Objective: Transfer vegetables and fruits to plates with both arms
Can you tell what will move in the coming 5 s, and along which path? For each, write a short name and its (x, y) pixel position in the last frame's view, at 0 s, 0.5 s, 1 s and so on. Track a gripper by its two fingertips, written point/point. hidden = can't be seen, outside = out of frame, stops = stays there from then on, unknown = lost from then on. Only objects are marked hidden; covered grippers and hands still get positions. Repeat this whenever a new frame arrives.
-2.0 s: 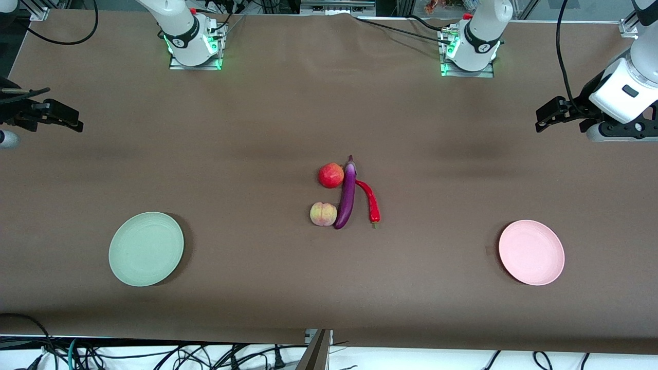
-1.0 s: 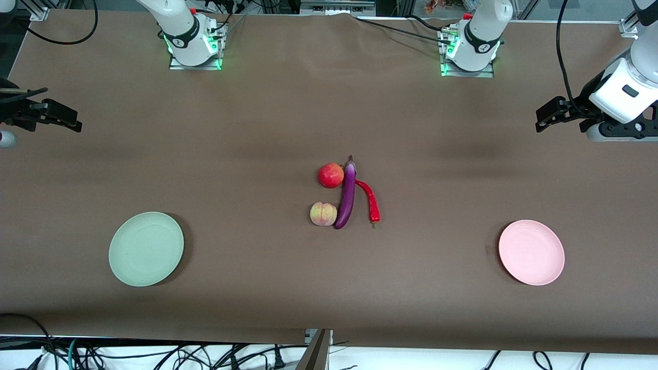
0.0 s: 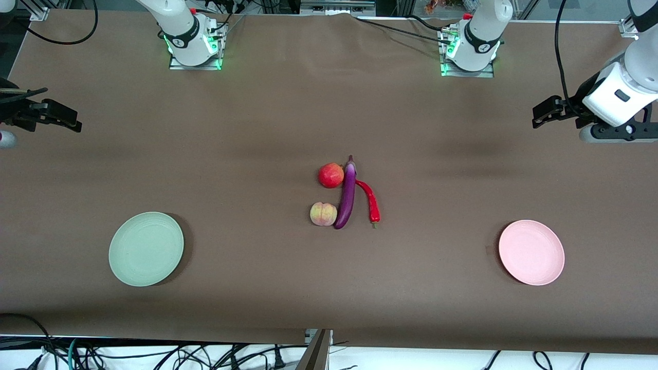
red chili pepper: (371, 201) (371, 201) (371, 201) (371, 201) (371, 201) (371, 201) (389, 206) (461, 224) (533, 239) (538, 247) (539, 248)
robot's left gripper: (533, 126)/(573, 125) (518, 133)/(556, 133) (470, 169)/(505, 168) (404, 198)/(433, 190) (367, 206)/(392, 198) (367, 205)/(385, 200) (384, 209)/(391, 207) (468, 228)/(476, 227) (544, 240)/(553, 242) (538, 250)/(546, 251) (543, 250)/(551, 251)
robot's right gripper: (36, 128)/(78, 129) (40, 130)/(81, 131) (100, 160)/(136, 157) (161, 193)/(192, 187) (192, 197)/(223, 193) (221, 192)/(252, 189) (263, 184)/(293, 181) (292, 177)/(321, 175) (308, 173)/(335, 173) (312, 173)/(339, 173) (314, 174)/(341, 175)

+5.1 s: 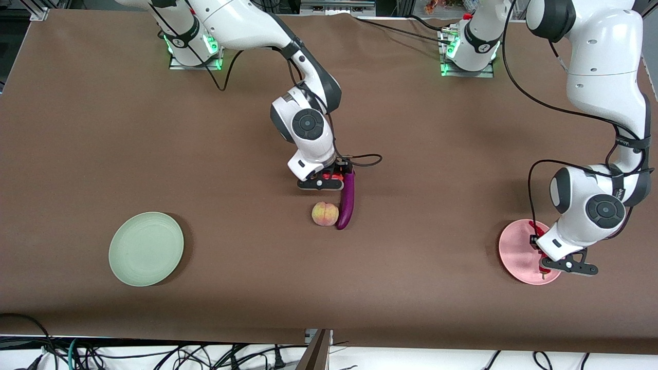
red pomegranate: (331, 176) (331, 176) (303, 187) (263, 203) (182, 224) (138, 231) (127, 237) (132, 235) hidden (135, 238) (137, 238)
purple eggplant: (347, 194) (347, 194) (347, 194) (347, 194) (347, 194) (348, 194) (353, 195) (368, 203) (429, 223) (508, 242) (523, 241)
robot's left gripper: (541, 250)/(550, 251) (534, 251)/(565, 256) (527, 244)/(560, 250) (470, 225)/(502, 232) (385, 201)/(414, 207) (344, 188)/(369, 192) (347, 184)/(363, 187) (357, 190)/(367, 191) (418, 213)/(429, 213) (520, 230)/(534, 231) (531, 232)/(543, 233)
robot's right gripper: (315, 175)/(342, 175) (318, 178)/(343, 178) (317, 181)/(342, 181) (248, 202)/(276, 200) (153, 229)/(179, 220) (127, 237)/(152, 227) (113, 243)/(138, 232) (132, 250)/(159, 237) (192, 239)/(220, 233) (272, 215)/(301, 220) (307, 211)/(334, 216)

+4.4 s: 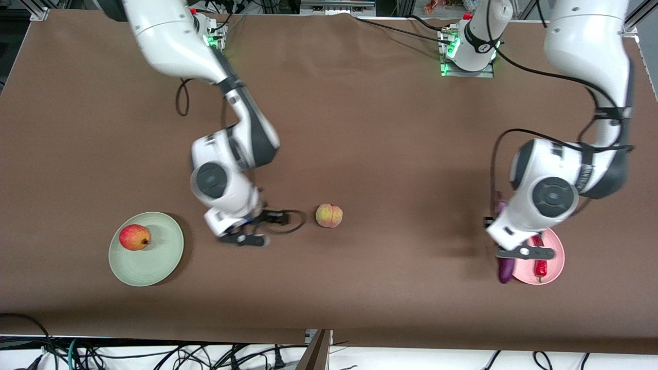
purple eggplant: (505, 243) (520, 241) (534, 240) stops
yellow-pink peach: (329, 216) (329, 216) (329, 216) (328, 217) (313, 226) (235, 239) (174, 244) (160, 245) stops
robot's left gripper: (499, 229)/(513, 229) (533, 232)/(546, 233) (528, 231)/(540, 232) (522, 232)/(548, 234) (536, 231)/(573, 232) (546, 195)/(586, 195) (558, 160)/(601, 160) (544, 128)/(586, 129) (543, 122)/(584, 123) stops
robot's right gripper: (253, 220)/(282, 223) (301, 212)/(328, 218) (314, 211)/(341, 215) (317, 211)/(341, 215) (303, 222)/(326, 225) (206, 242)/(233, 237) (150, 244)/(174, 234) (148, 248)/(171, 238) (136, 245)/(165, 232) (112, 207)/(147, 200) (91, 147)/(128, 143)

